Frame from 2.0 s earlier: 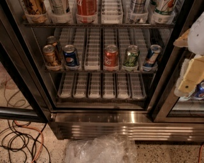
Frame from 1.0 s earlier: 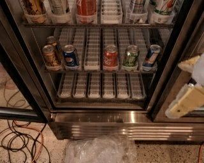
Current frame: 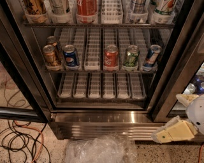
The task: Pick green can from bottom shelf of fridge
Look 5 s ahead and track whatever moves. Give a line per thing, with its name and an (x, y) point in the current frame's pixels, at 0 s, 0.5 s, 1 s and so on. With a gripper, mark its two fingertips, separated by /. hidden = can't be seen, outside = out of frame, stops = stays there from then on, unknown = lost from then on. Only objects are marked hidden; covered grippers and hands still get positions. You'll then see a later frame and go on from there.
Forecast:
robot gripper: (152, 137)/(176, 96) (145, 141)/(173, 105) (139, 135)/(171, 104) (133, 135)/(166, 109) (134, 122)/(170, 103) (136, 114)/(173, 98) (133, 116)/(168, 96) (126, 110)/(161, 84) (119, 103)/(151, 77) (112, 99)/(145, 70) (108, 89)/(145, 59)

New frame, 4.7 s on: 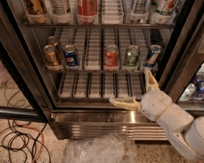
robot gripper: (110, 100)/(146, 69) (107, 84)/(144, 54) (107, 77)/(141, 50) (108, 74)/(138, 50) (105, 78)/(140, 50) (109, 74)/(143, 46) (112, 68)/(140, 46) (115, 64)/(135, 47) (111, 67)/(136, 45) (107, 71)/(137, 43) (106, 69)/(134, 43)

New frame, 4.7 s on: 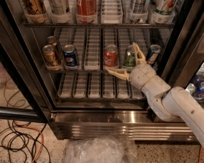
robot gripper: (106, 69)/(134, 43) (106, 69)/(134, 42) (106, 68)/(134, 42) (108, 67)/(137, 39) (115, 64)/(145, 32) (114, 65)/(143, 33) (113, 67)/(142, 36) (113, 68)/(141, 39) (113, 69)/(140, 42) (115, 69)/(138, 44) (118, 65)/(137, 45)

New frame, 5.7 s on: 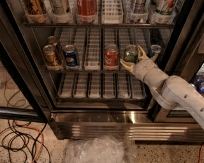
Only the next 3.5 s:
green soda can: (130, 56) (131, 56) (130, 57) (128, 53) (127, 49) (128, 49) (127, 50) (131, 52)
robot gripper: (120, 60)/(138, 46) (121, 60)/(138, 45) (120, 60)/(136, 46) (118, 54)/(133, 42) (117, 49)/(133, 37) (118, 48)/(134, 36) (117, 50)/(132, 37) (121, 52)/(137, 38)

